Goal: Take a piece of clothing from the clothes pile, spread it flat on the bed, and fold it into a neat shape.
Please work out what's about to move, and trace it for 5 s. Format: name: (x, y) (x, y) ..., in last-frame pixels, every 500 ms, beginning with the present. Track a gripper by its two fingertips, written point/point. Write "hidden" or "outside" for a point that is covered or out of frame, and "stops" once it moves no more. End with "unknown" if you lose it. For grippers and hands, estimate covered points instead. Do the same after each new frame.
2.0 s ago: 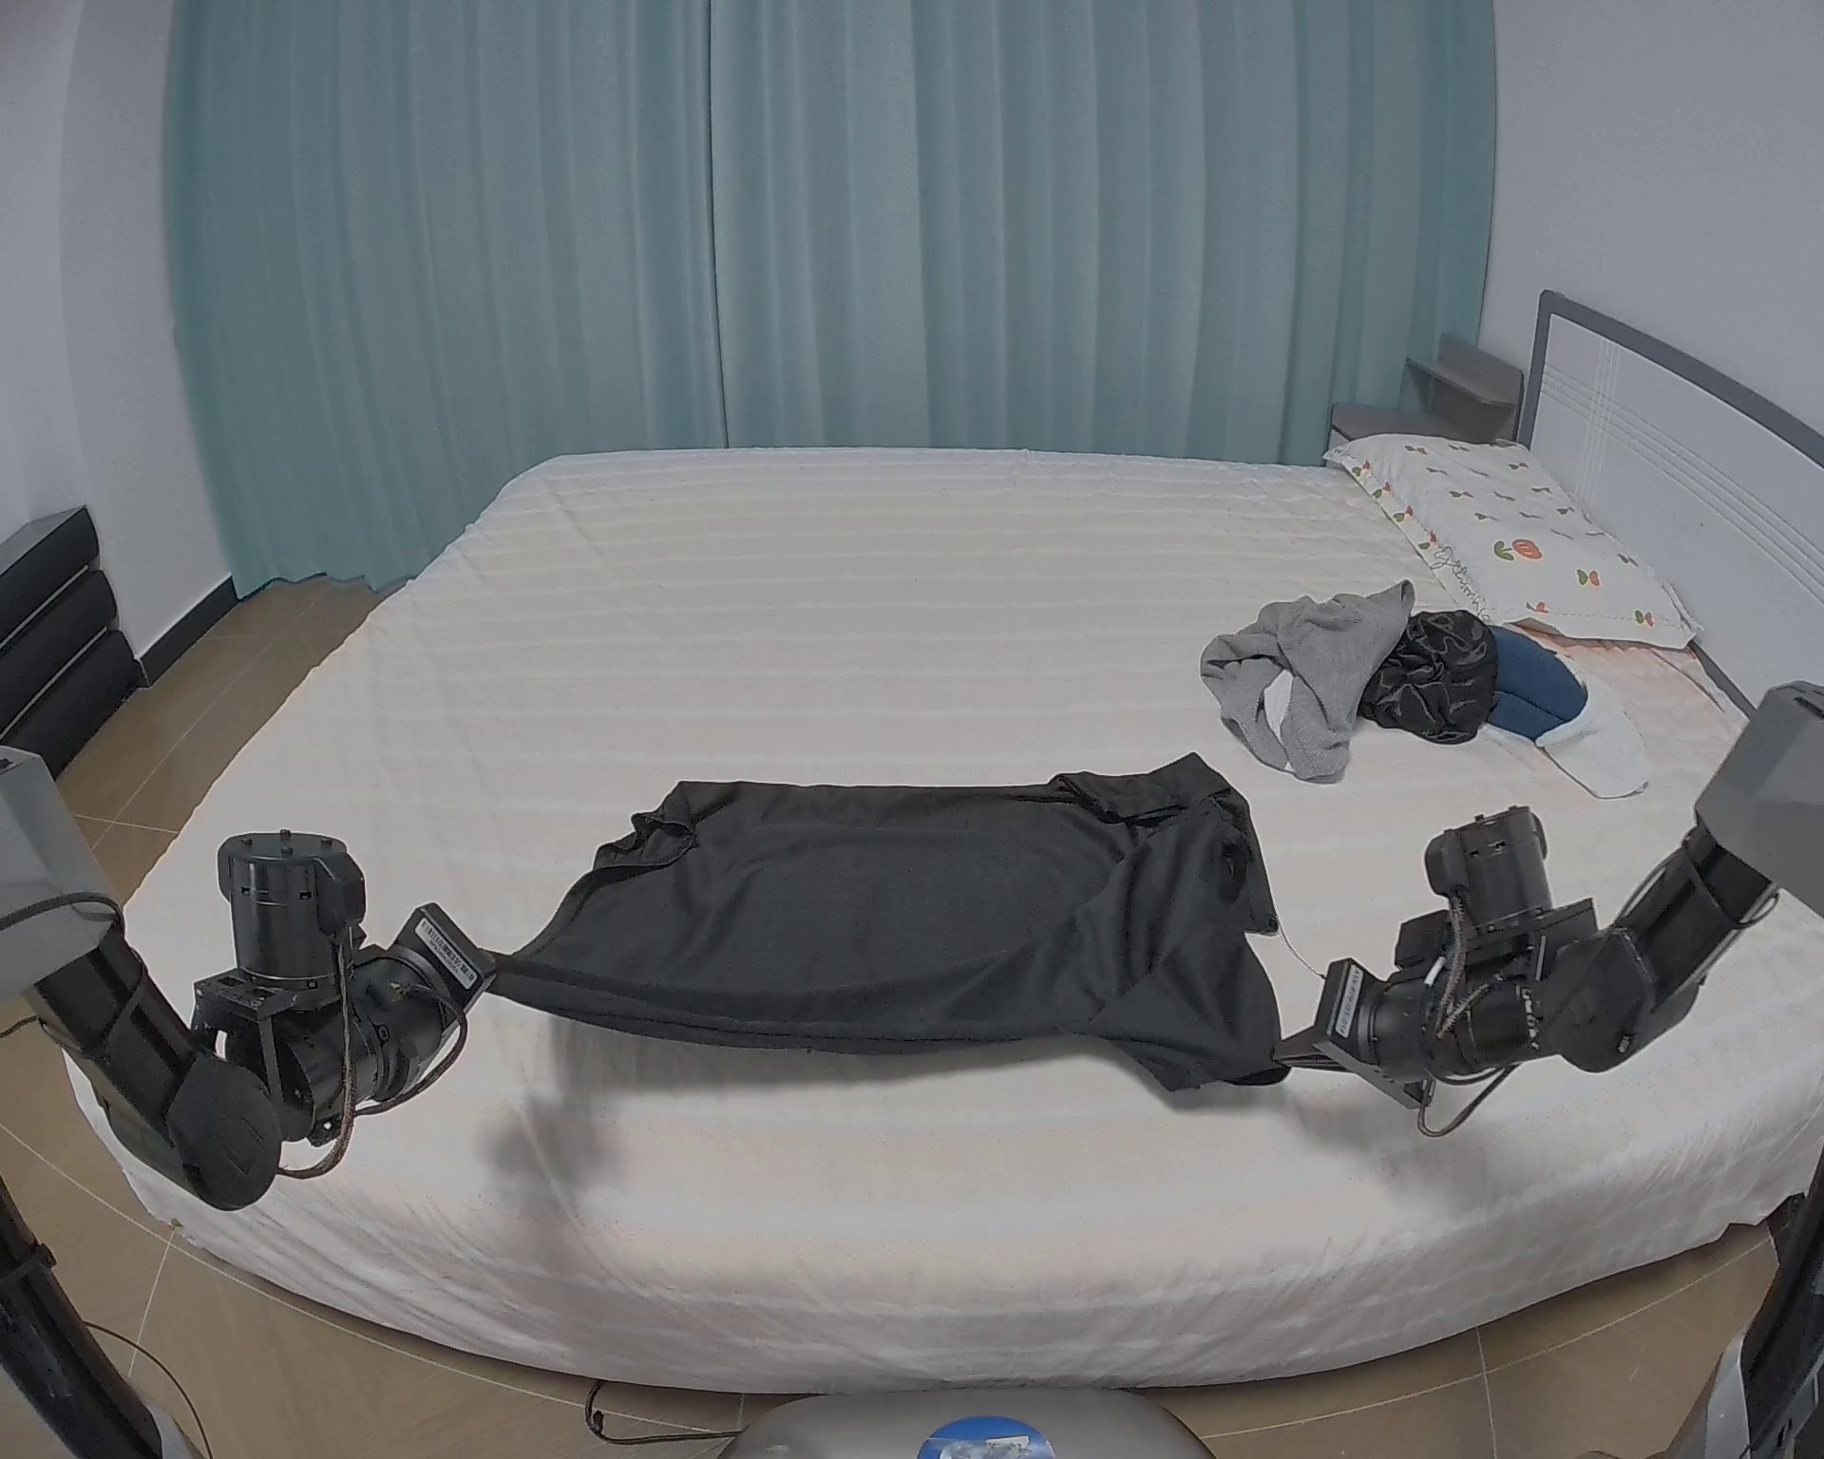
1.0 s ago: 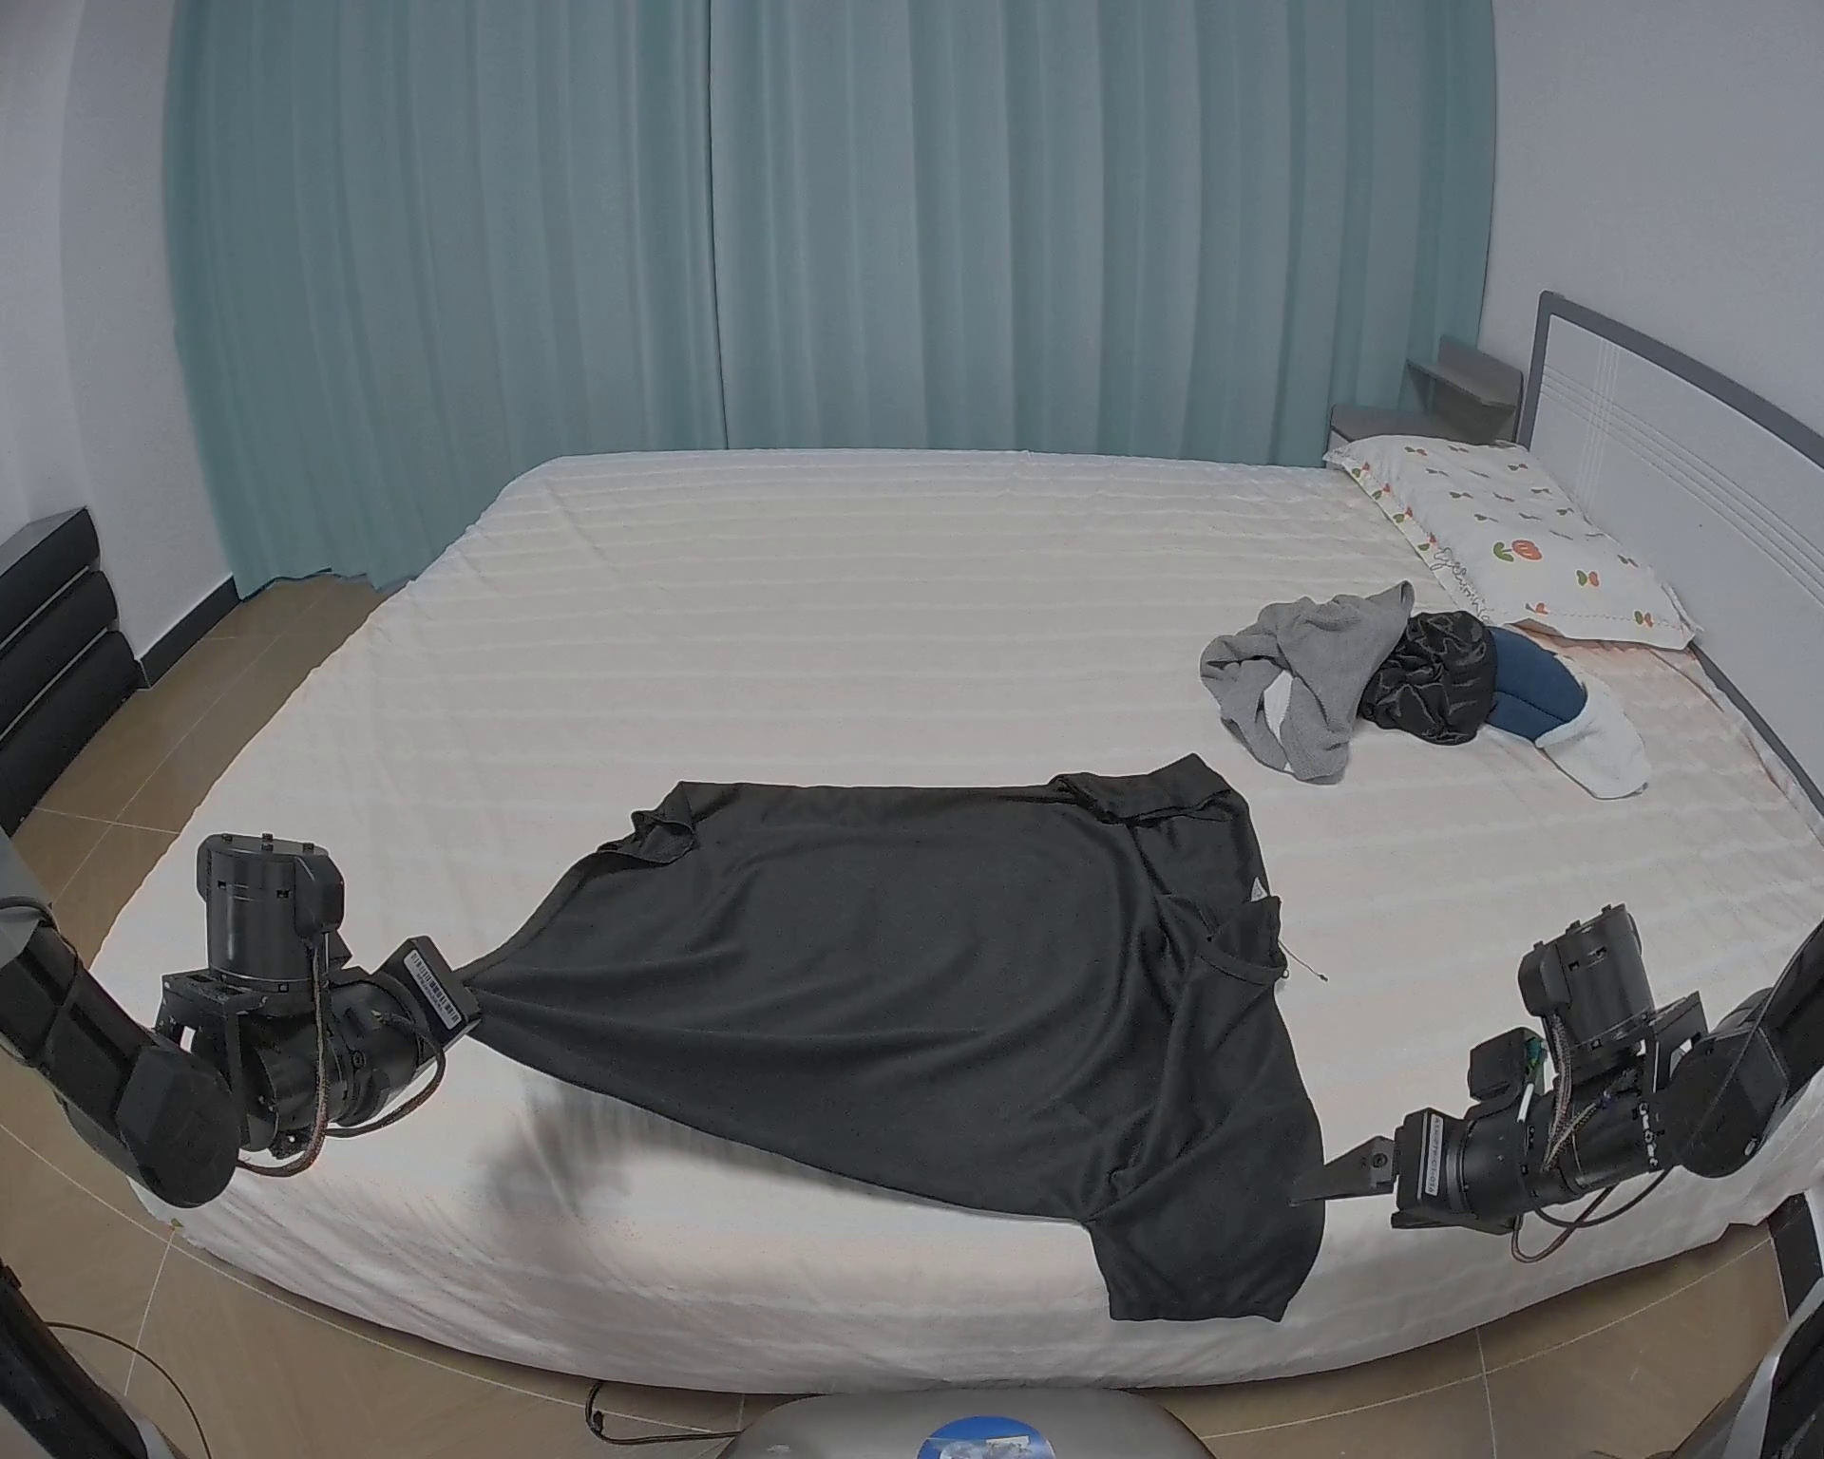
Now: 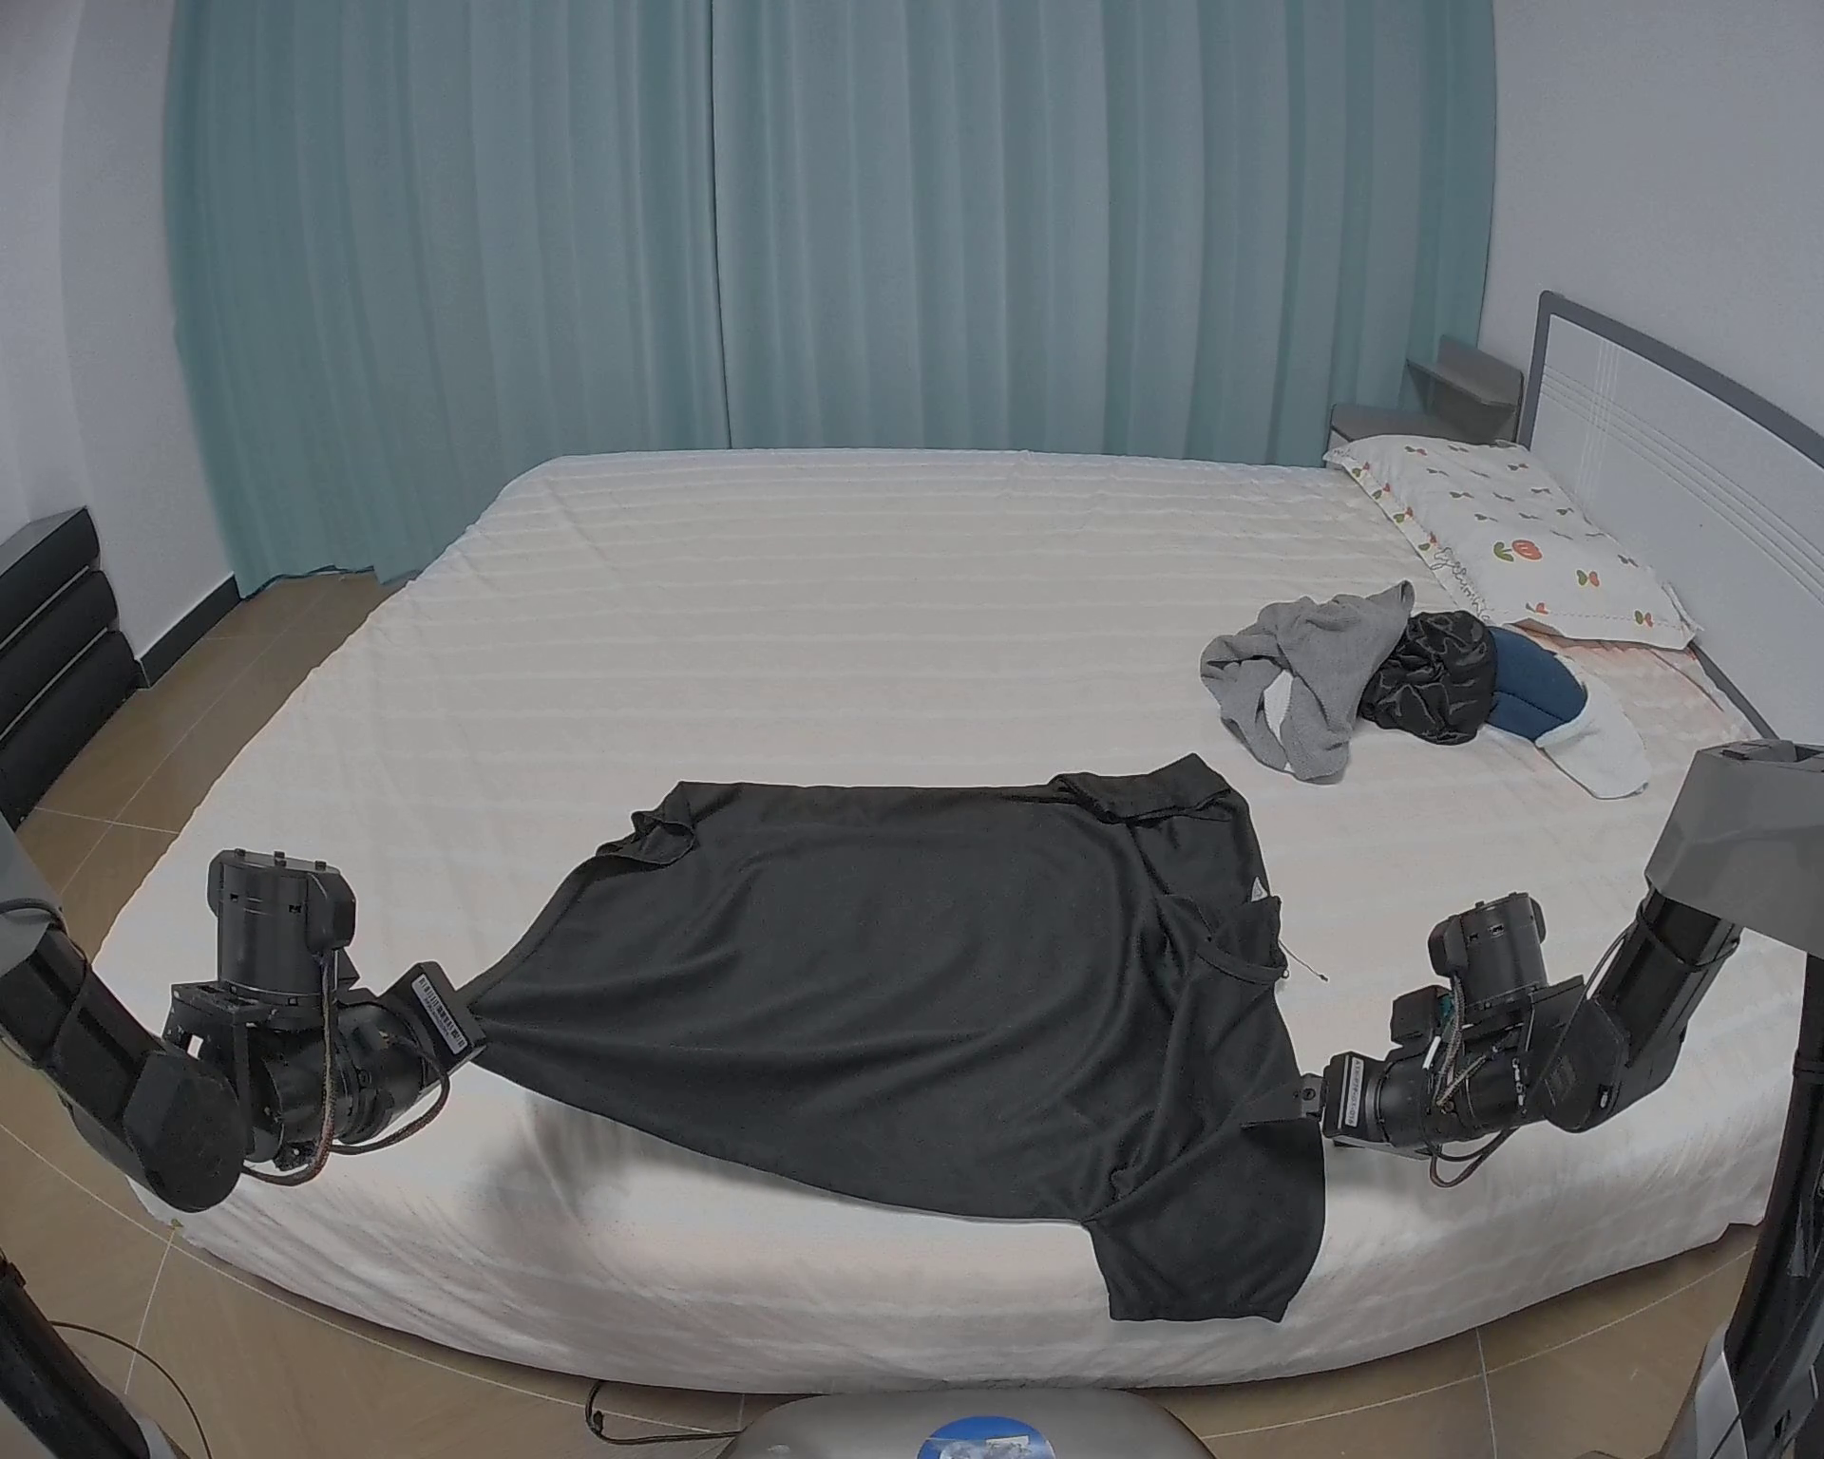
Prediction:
black T-shirt: (955, 1000) (955, 1006) (963, 1017) (972, 1032) (966, 1038) (982, 1042) (1014, 1045) (1026, 1093) (1029, 1124) stops
robot's left gripper: (467, 1036)/(474, 1031) (468, 1068)/(475, 1063) (467, 1132)/(475, 1128) (495, 1201)/(508, 1198) (452, 1205)/(571, 1164) (456, 1161)/(566, 1099) (450, 1147)/(557, 1081) (468, 1142)/(570, 1069) (499, 1071)/(594, 985) (614, 942)/(706, 859) (678, 954)/(766, 878)
robot's right gripper: (1249, 1102)/(1339, 1125) (1297, 1139)/(1302, 1140) (1377, 1164)/(1382, 1165) (1397, 1209)/(1402, 1209) (1344, 1163)/(1431, 1187) (1355, 1106)/(1434, 1149) (1357, 1094)/(1436, 1138) (1354, 1073)/(1430, 1122) (1346, 1071)/(1422, 1124) (1338, 1064)/(1412, 1122) (1333, 1066)/(1406, 1125)

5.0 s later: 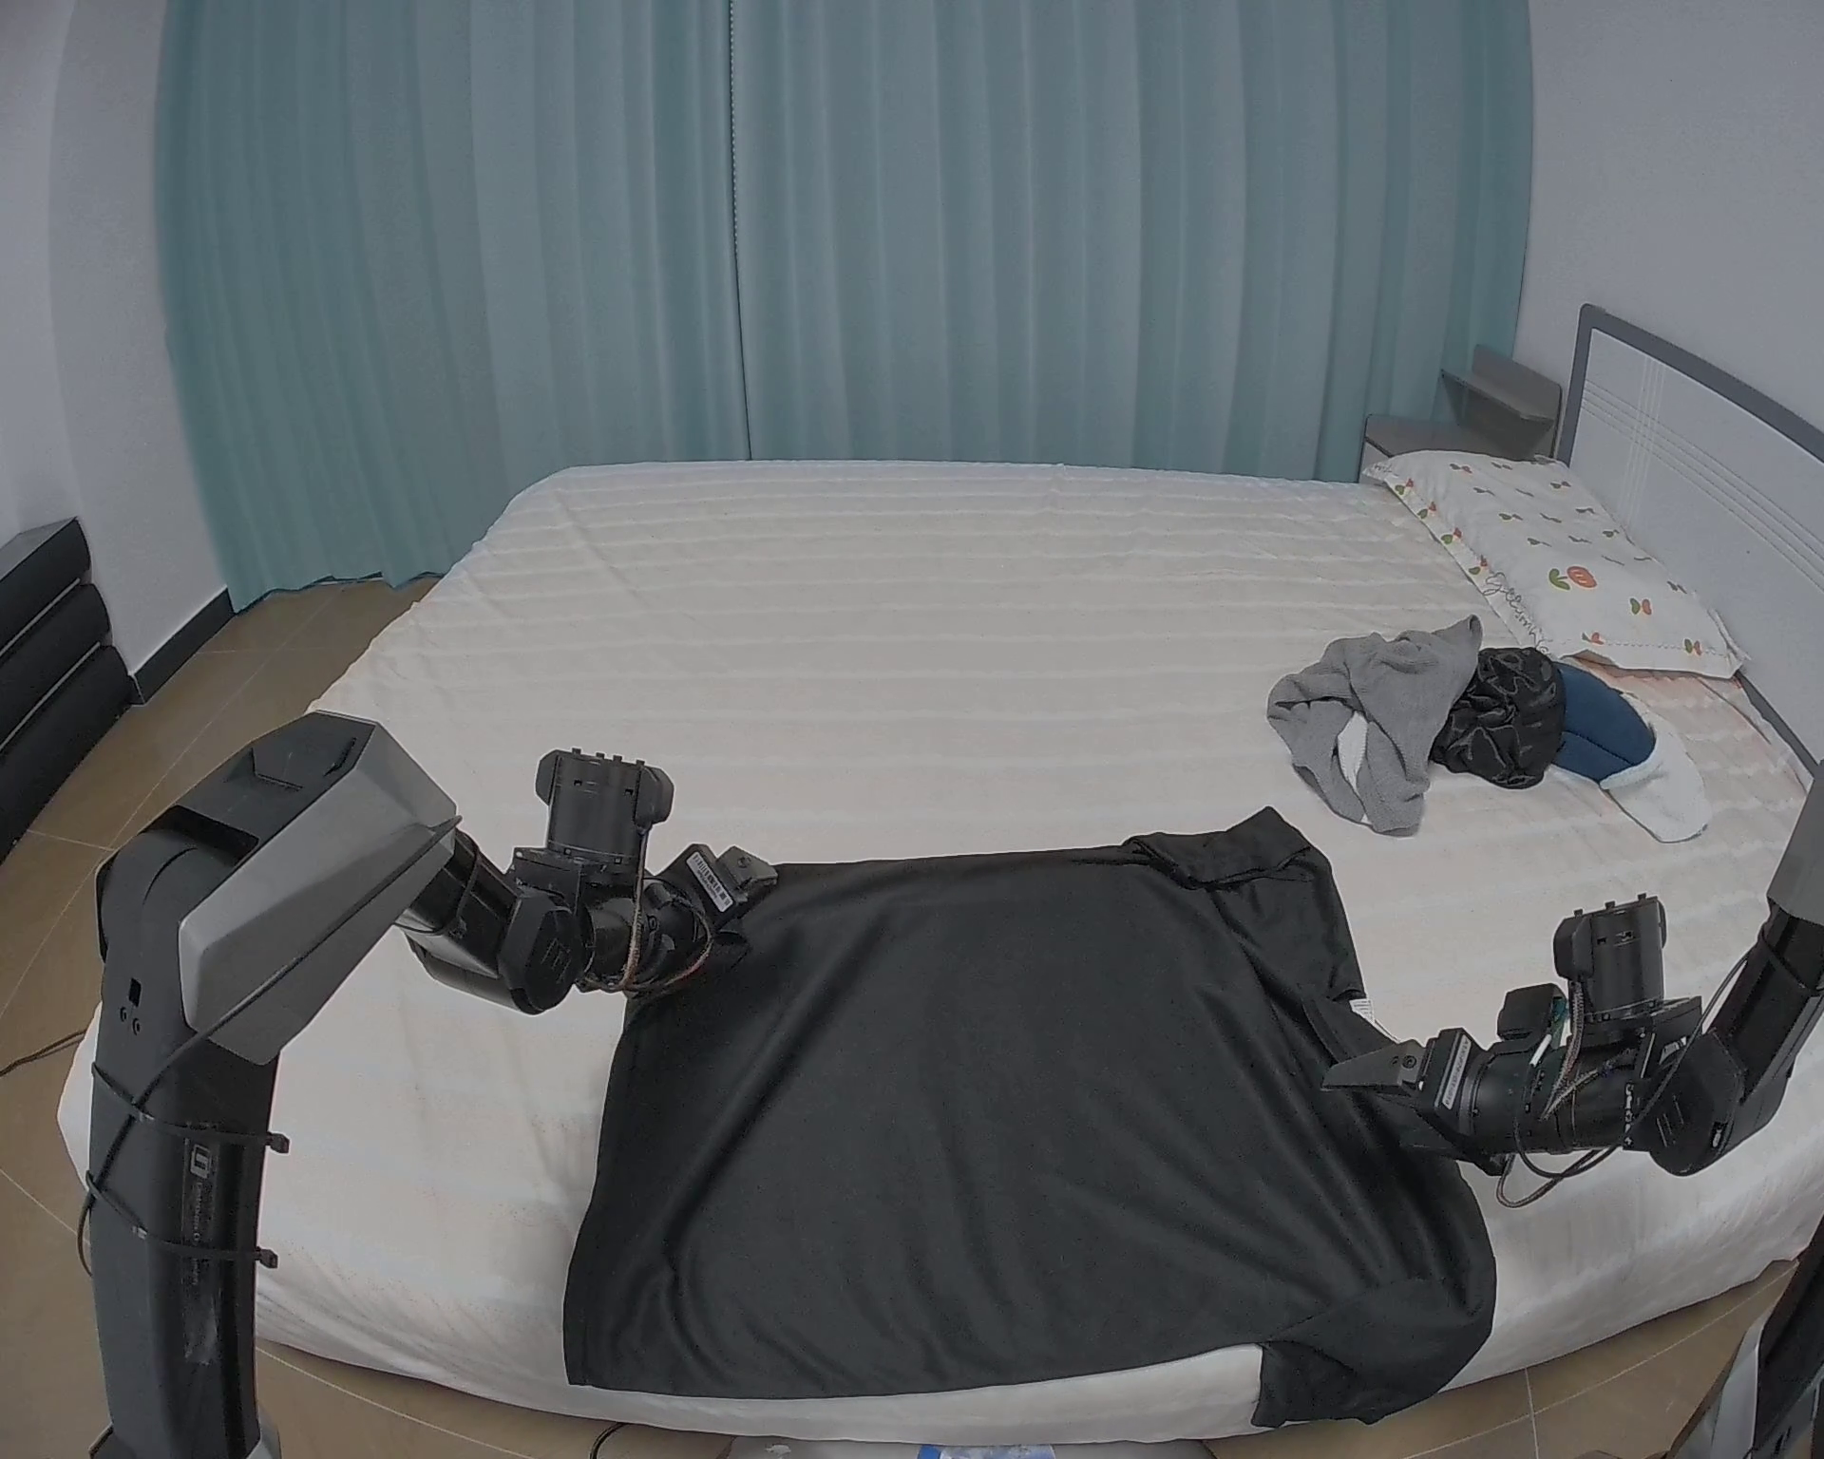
black T-shirt: (1029, 1128) (1029, 1128) (1020, 1123) (1013, 1107) (1008, 1095) (1009, 1089) (1016, 1084) (1020, 1078) (1020, 1087) stops
robot's left gripper: (678, 954)/(766, 878) (713, 909)/(721, 901) (652, 839)/(656, 834) (631, 794)/(635, 789) (609, 745)/(613, 741) (617, 756)/(620, 751) (609, 770)/(612, 765) (617, 785)/(621, 781) (617, 827)/(638, 806) (567, 864)/(641, 790) (526, 968)/(608, 887)
robot's right gripper: (1333, 1066)/(1406, 1125) (1328, 1067)/(1401, 1125) (1327, 1059)/(1400, 1117) (1327, 902)/(1393, 974) (1286, 835)/(1357, 898) (1271, 864)/(1324, 902) (1329, 833)/(1333, 836) (1351, 782)/(1355, 785) (1315, 812)/(1362, 848) (1332, 788)/(1397, 849) (1355, 853)/(1426, 919)

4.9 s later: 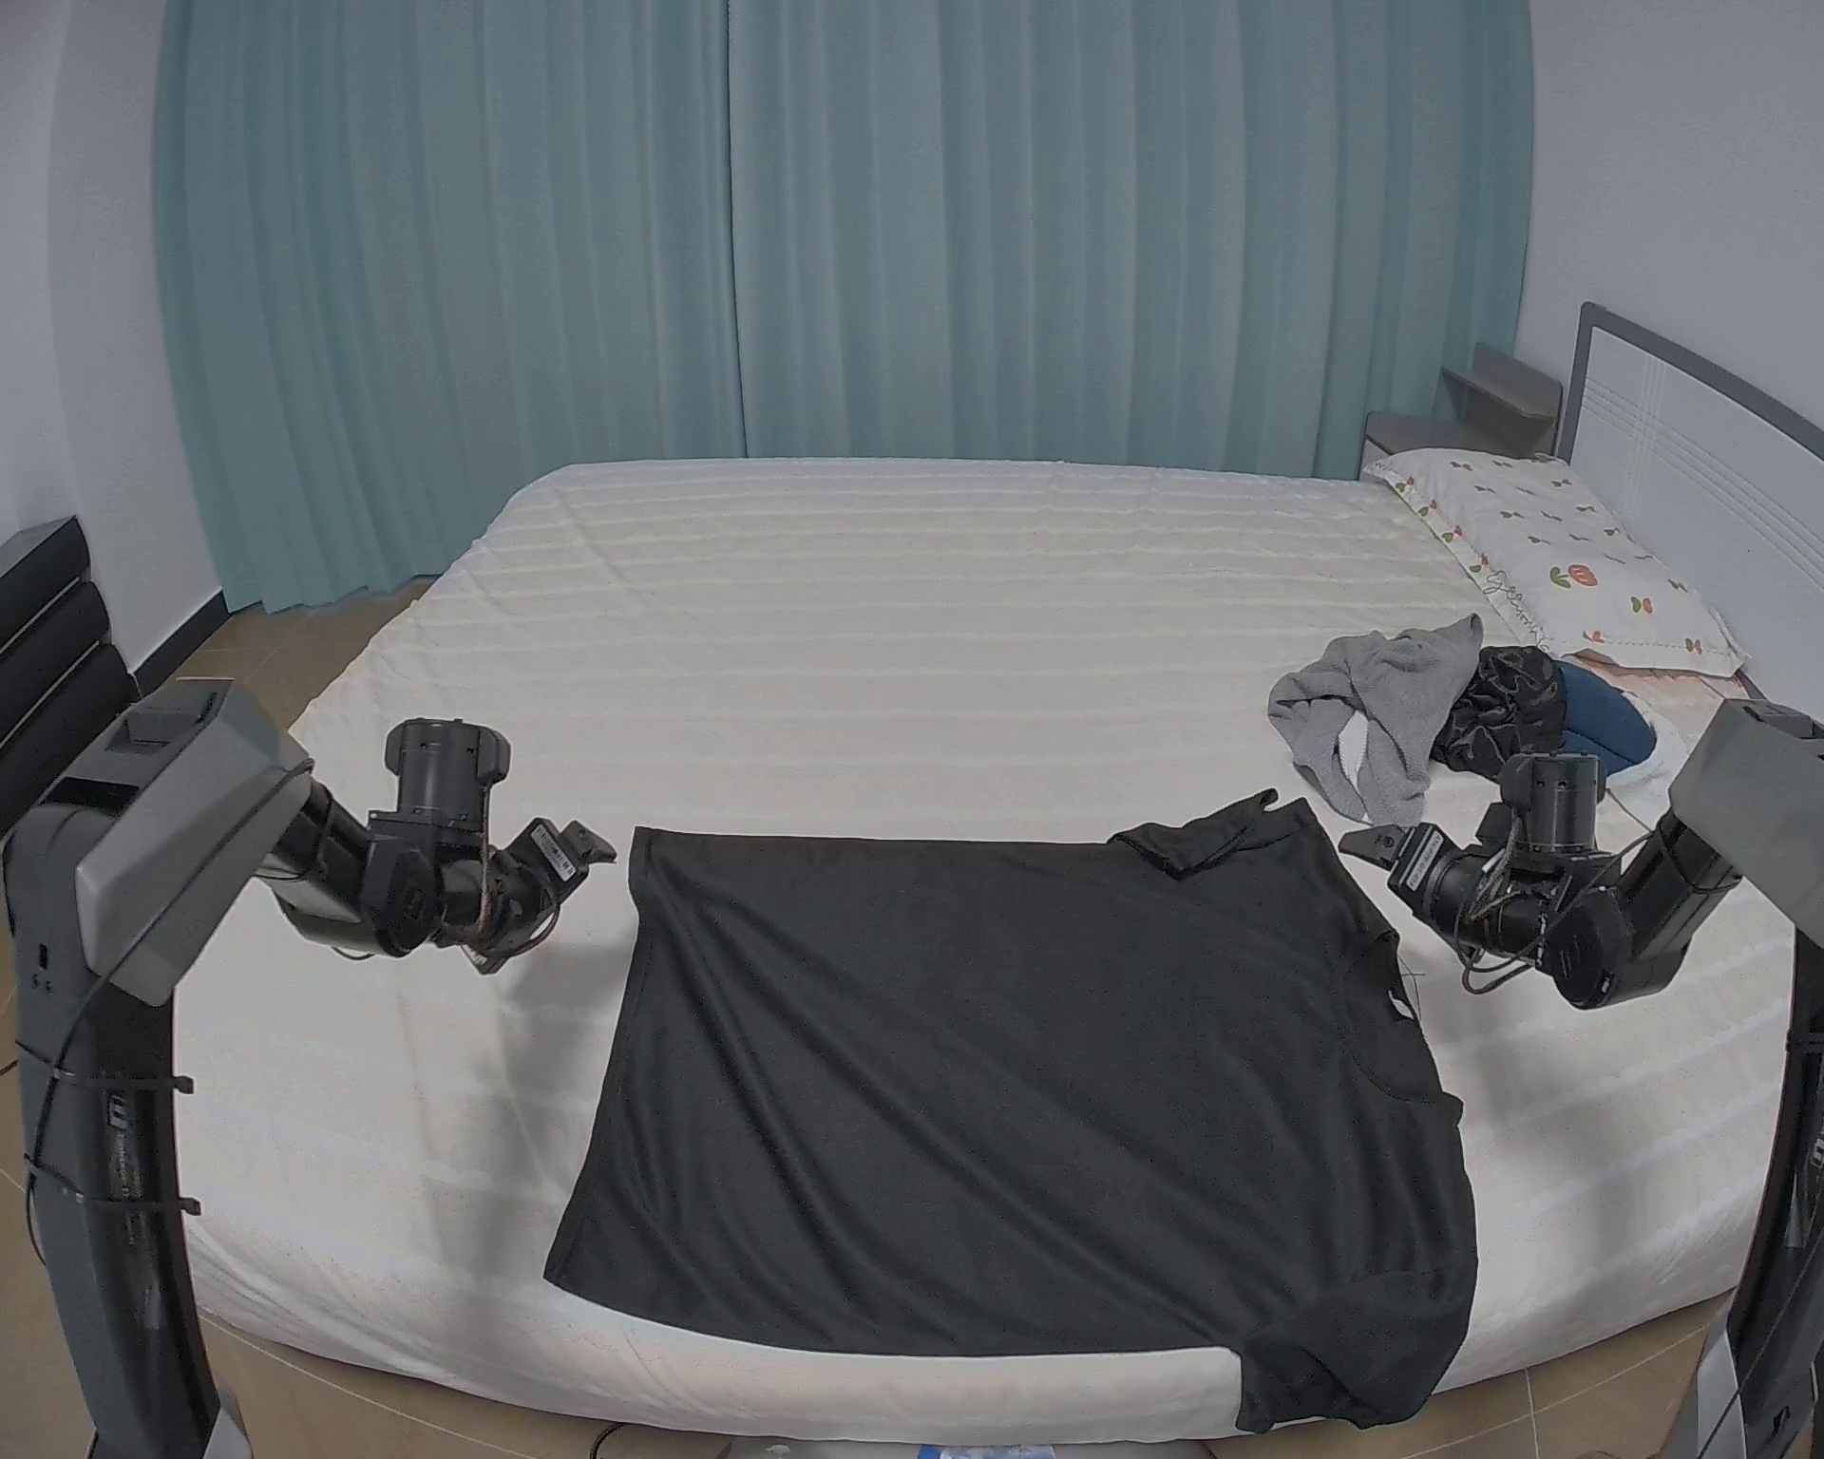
black T-shirt: (1020, 1097) (1020, 1086) (1002, 1076) (984, 1067) (966, 1057) stops
robot's left gripper: (532, 938)/(611, 858) (517, 1146)/(617, 1066) (538, 1188)/(630, 1101) (528, 1201)/(621, 1116) (484, 1222)/(581, 1152) (477, 1209)/(568, 1142) (515, 1212)/(520, 1209) (478, 1258)/(484, 1256) (467, 1270)/(473, 1269) stops
robot's right gripper: (1349, 833)/(1419, 899) (1368, 995)/(1446, 1055) (1368, 1041)/(1440, 1103) (1361, 1063)/(1434, 1122) (1350, 1081)/(1425, 1139) (1347, 1088)/(1422, 1146) (1348, 1087)/(1424, 1144) (1349, 1090)/(1425, 1146) (1338, 1168)/(1426, 1196) (1333, 1150)/(1414, 1177) (1377, 1149)/(1381, 1151)

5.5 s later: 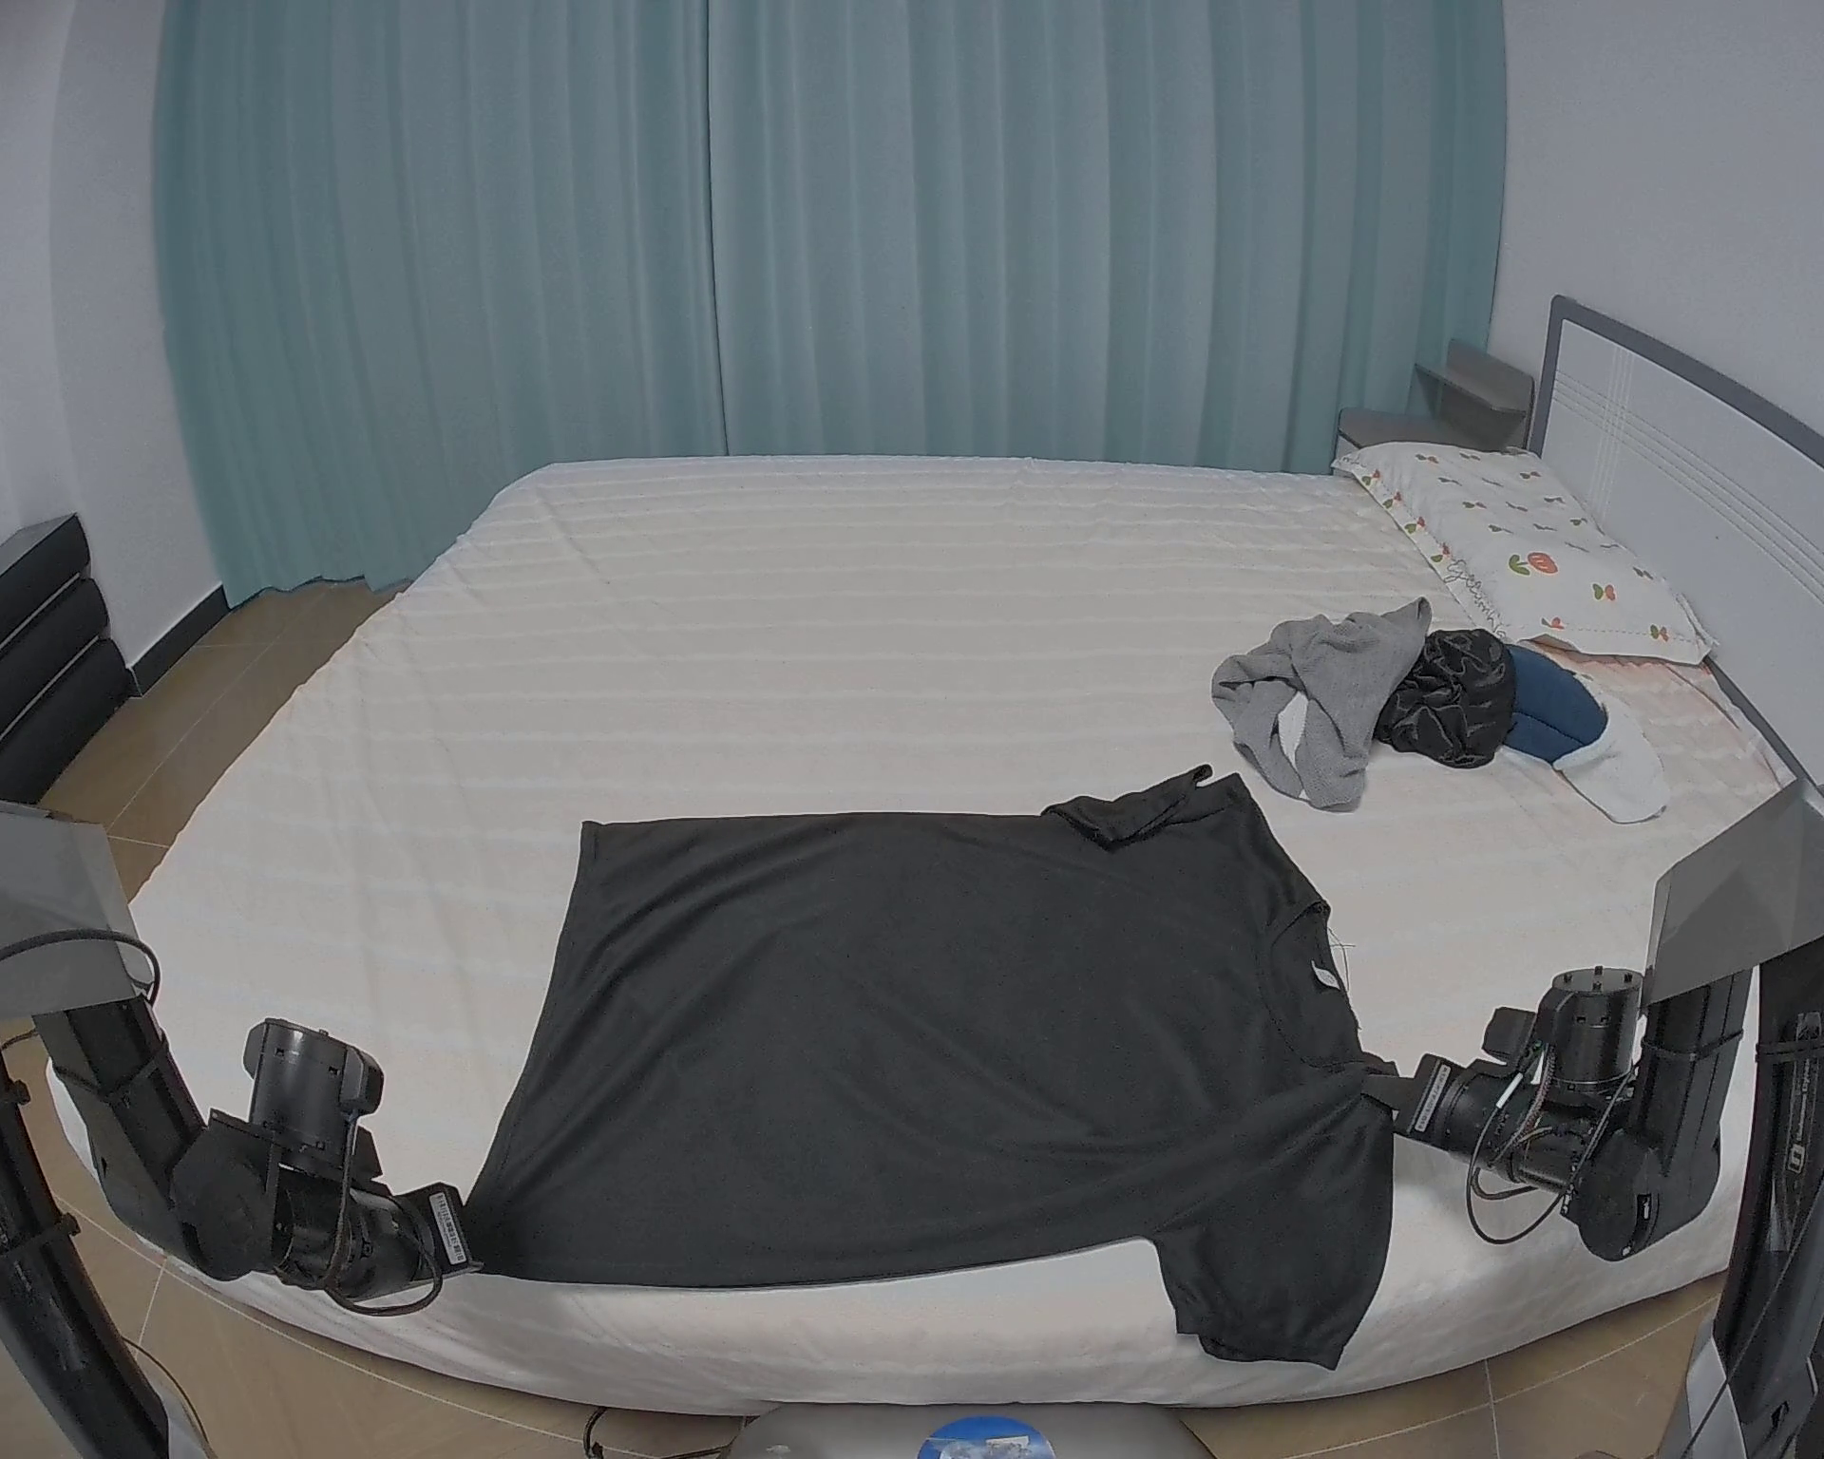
black T-shirt: (955, 1052) (953, 1045) (952, 1040) (952, 1040) (952, 1040) (952, 1040) (955, 1043) (961, 1060) (961, 1077) (963, 1101) (964, 1120)
robot's left gripper: (459, 1257)/(465, 1255) (458, 1253)/(464, 1251) (458, 1251)/(465, 1250) (455, 1246)/(461, 1243) (456, 1245)/(462, 1243) (455, 1245)/(461, 1243) (454, 1243)/(461, 1241) (445, 1245)/(452, 1244) (434, 1272)/(441, 1271) (422, 1303)/(429, 1304) (405, 1317)/(412, 1318)
robot's right gripper: (1376, 1071)/(1380, 1072) (1348, 1045)/(1352, 1047) (1330, 1064)/(1403, 1096) (1328, 1193)/(1399, 1194) (1313, 1216)/(1384, 1217) (1314, 1208)/(1356, 1211) (1379, 1199)/(1383, 1199) (1400, 1263)/(1404, 1263) (1433, 1278)/(1437, 1279) (1456, 1301)/(1460, 1301) (1470, 1327)/(1474, 1326)

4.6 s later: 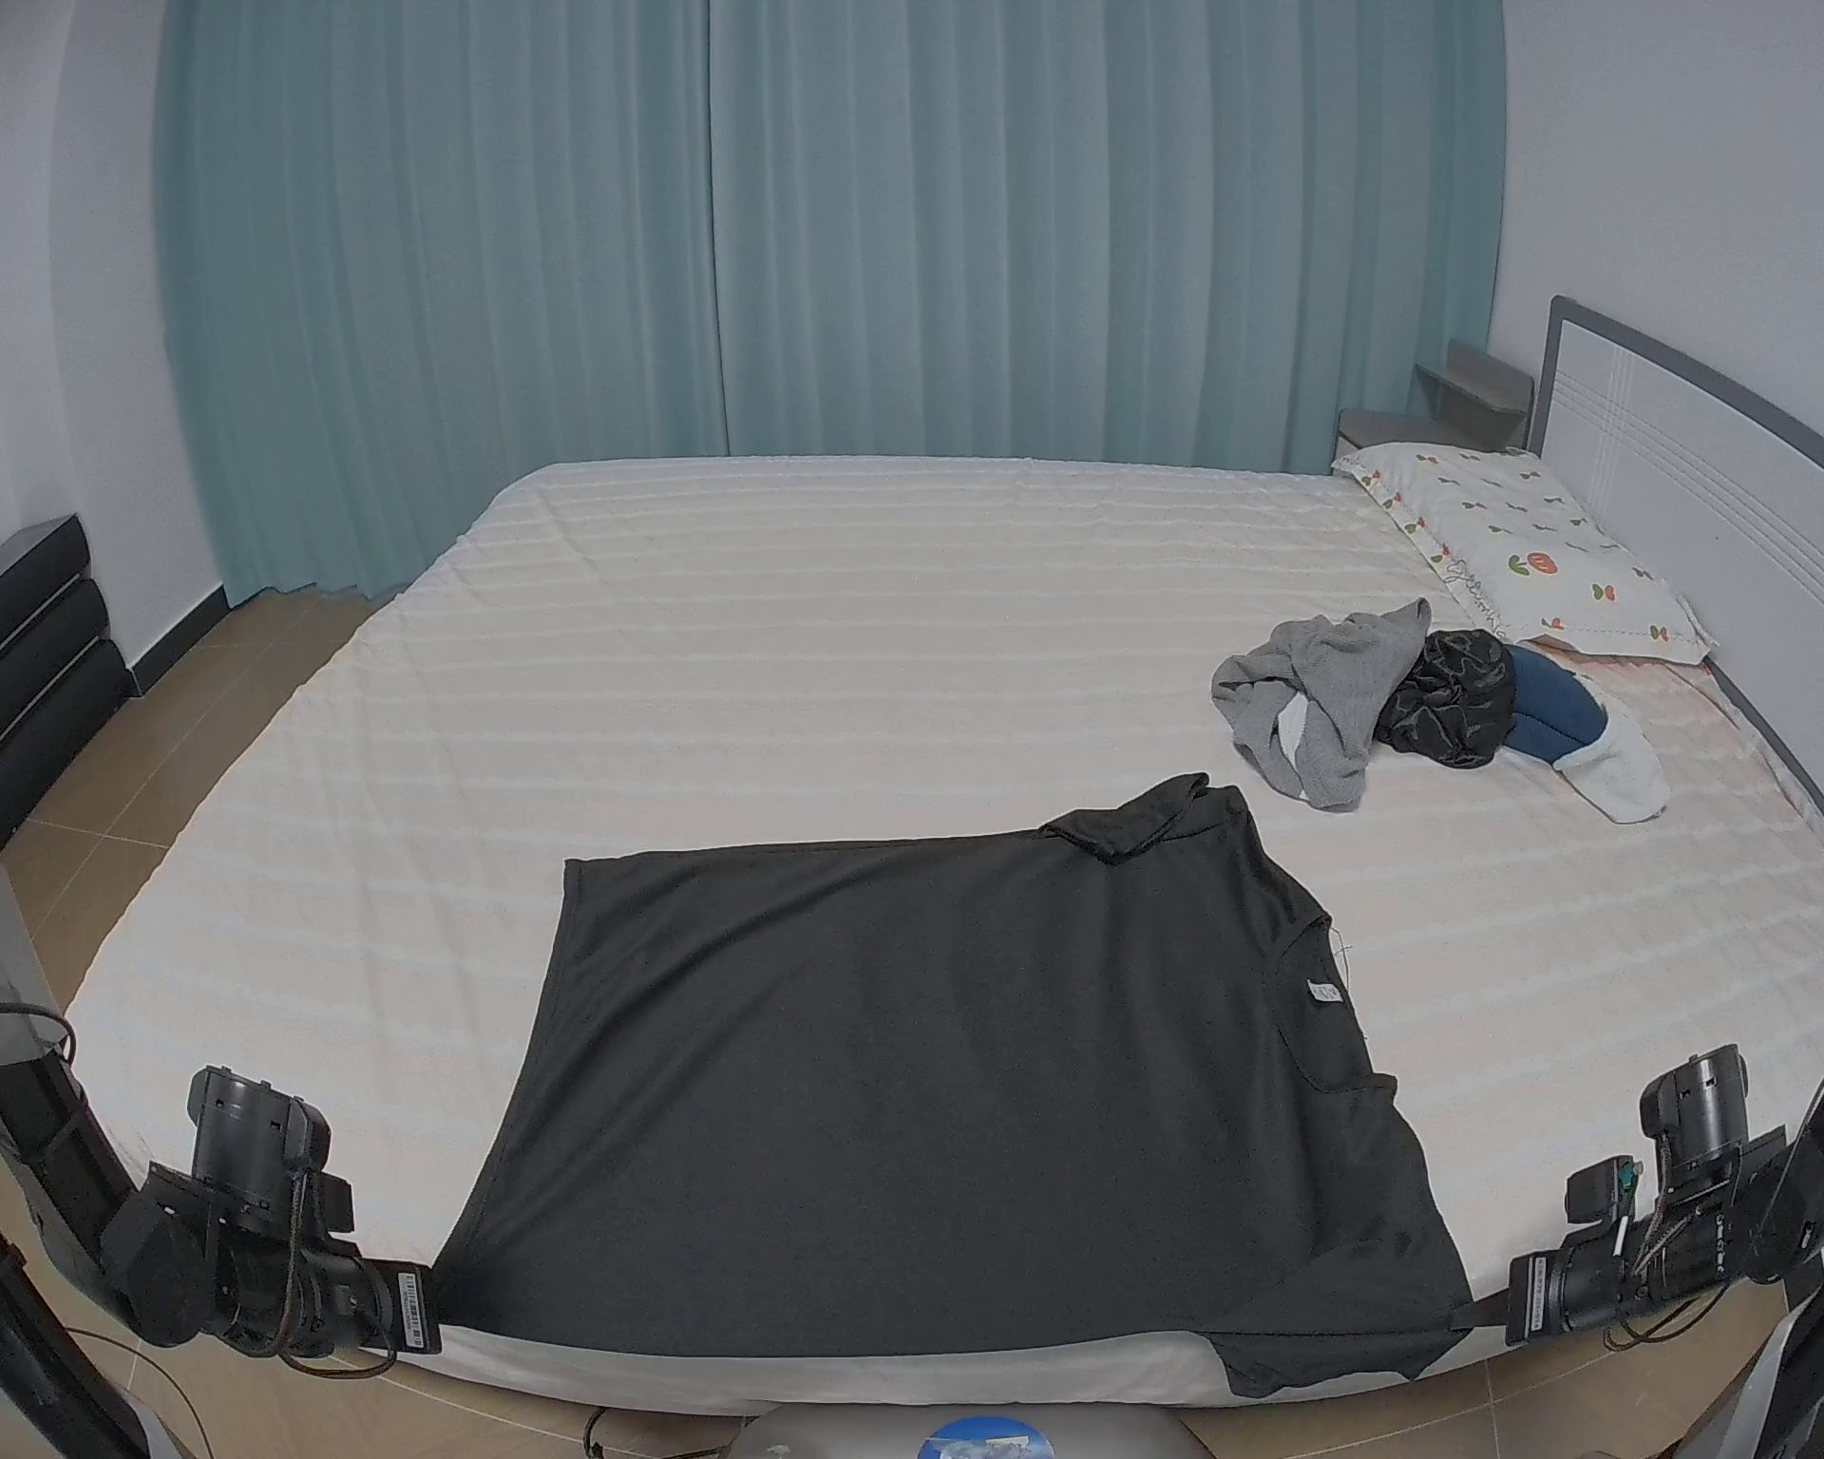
black T-shirt: (963, 1106) (964, 1123) (966, 1141) (964, 1114) (960, 1076) (956, 1065) stops
robot's left gripper: (420, 1306)/(427, 1307) (402, 1322)/(409, 1323) (390, 1352)/(397, 1354) (395, 1205)/(401, 1206) (407, 1119)/(414, 1118) (411, 1090)/(418, 1090) (388, 1112)/(395, 1111) (398, 1117)/(405, 1115) (440, 1087)/(446, 1086) (440, 1070)/(447, 1069) (430, 1063)/(437, 1062)
robot's right gripper: (1459, 1305)/(1464, 1305) (1471, 1328)/(1476, 1327) (1480, 1334)/(1485, 1333) (1497, 1249)/(1502, 1248) (1488, 1117)/(1493, 1116) (1471, 1073)/(1475, 1073) (1453, 1089)/(1458, 1089) (1457, 1089)/(1461, 1088) (1432, 1054)/(1436, 1054) (1413, 1052)/(1418, 1052) (1408, 1040)/(1413, 1040)

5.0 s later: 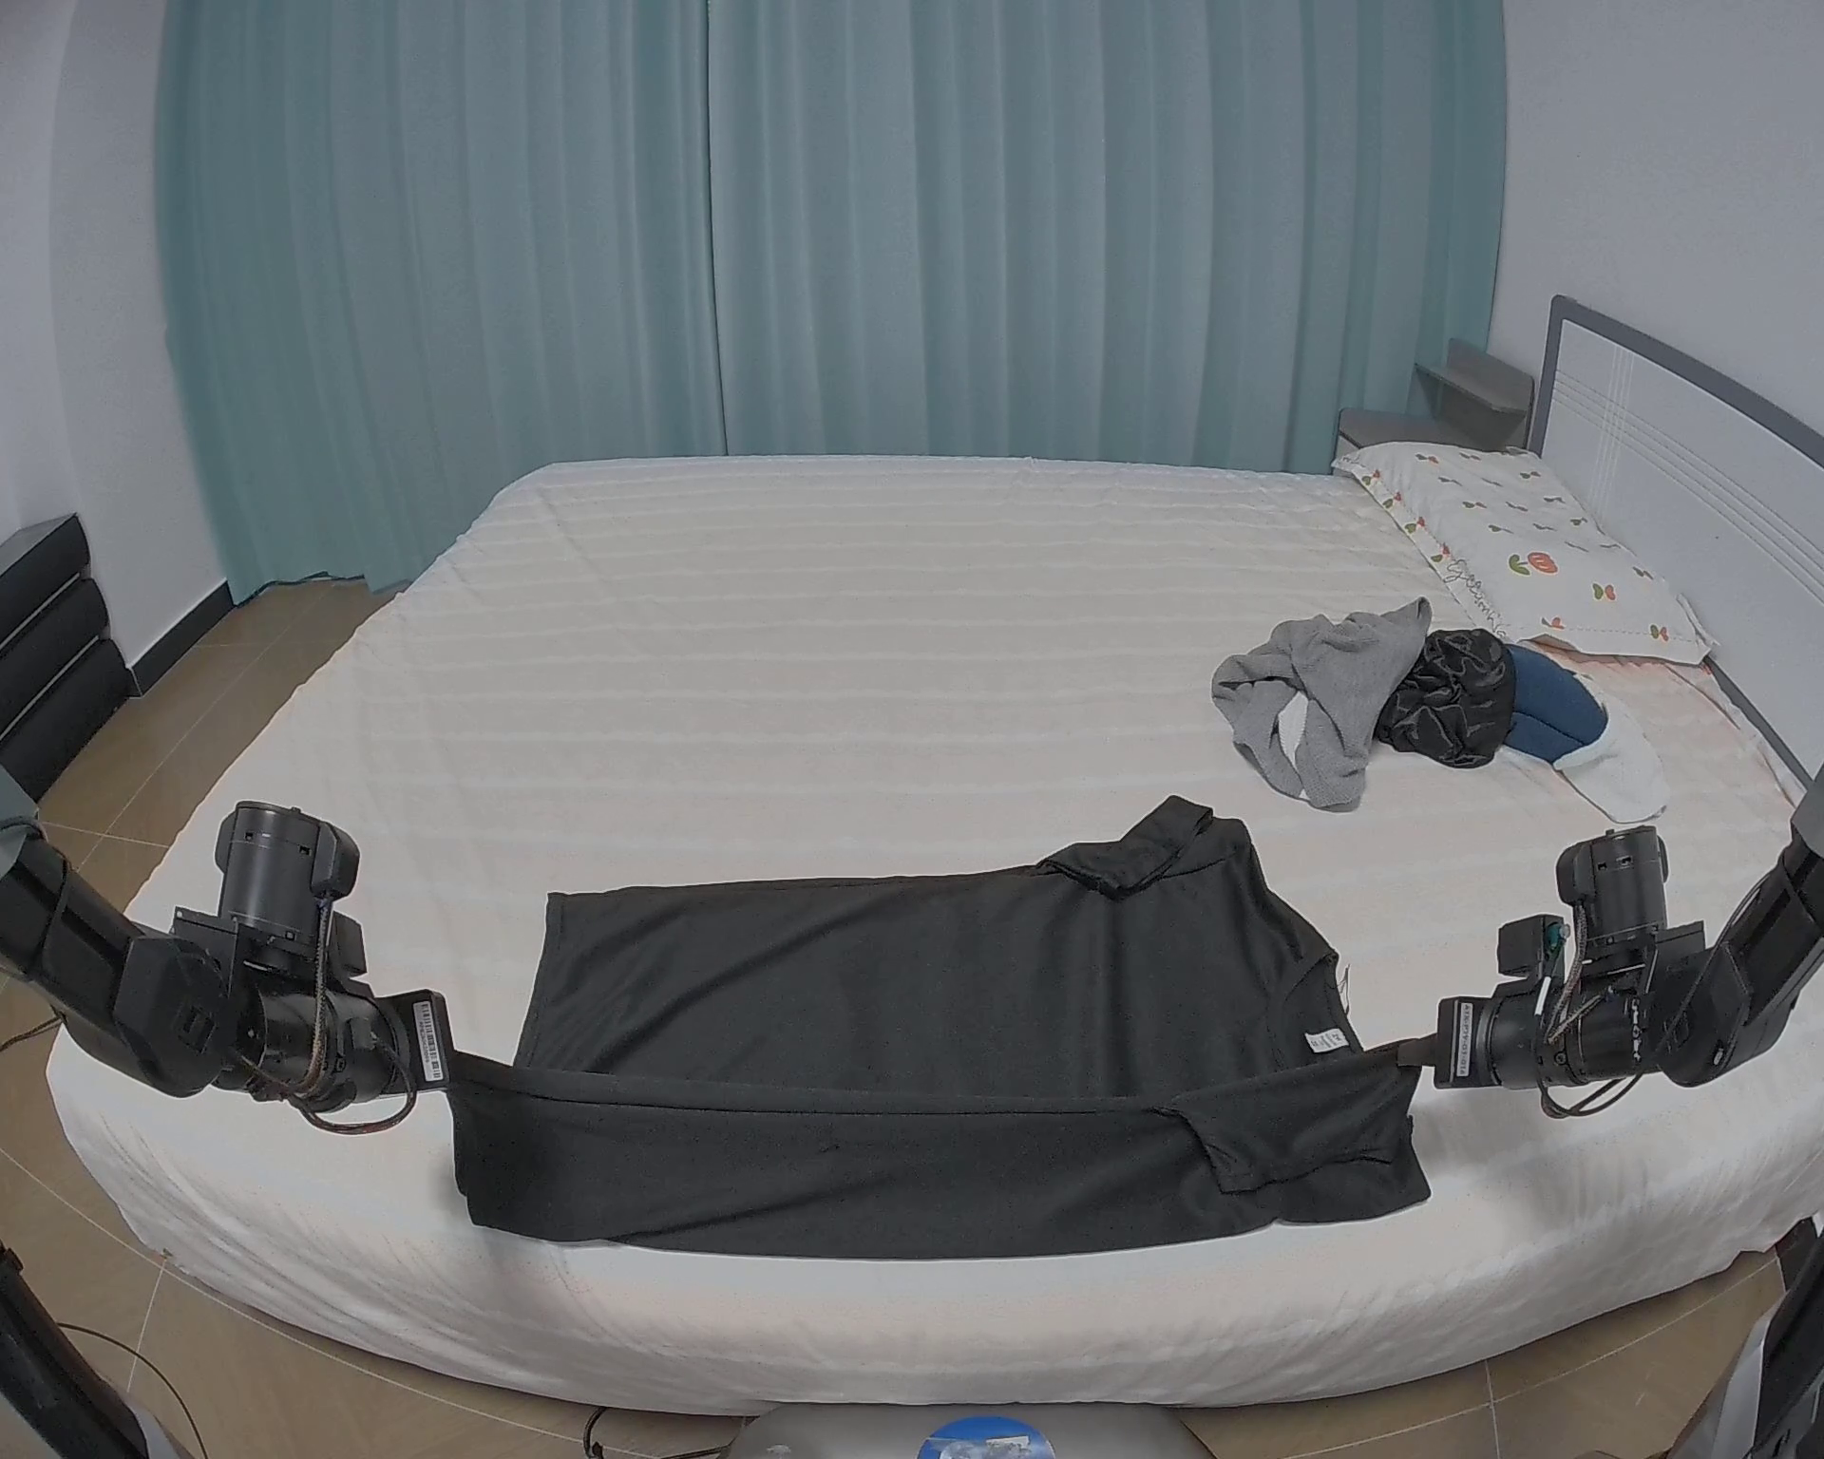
robot's left gripper: (430, 1063)/(437, 1062) (461, 1064)/(468, 1063) (486, 1065)/(515, 1057) (447, 1069)/(555, 1024) (459, 1135)/(547, 1051) (477, 1161)/(559, 1076) stops
robot's right gripper: (1408, 1040)/(1413, 1040) (1388, 1015)/(1393, 1015) (1352, 1026)/(1357, 1027) (1315, 960)/(1398, 1010) (1308, 1033)/(1381, 1108) (1273, 1068)/(1342, 1146) (1270, 1066)/(1339, 1143) (1250, 1060)/(1317, 1139) (1254, 1075)/(1323, 1154) (1277, 1091)/(1319, 1138) (1303, 1108)/(1306, 1113)

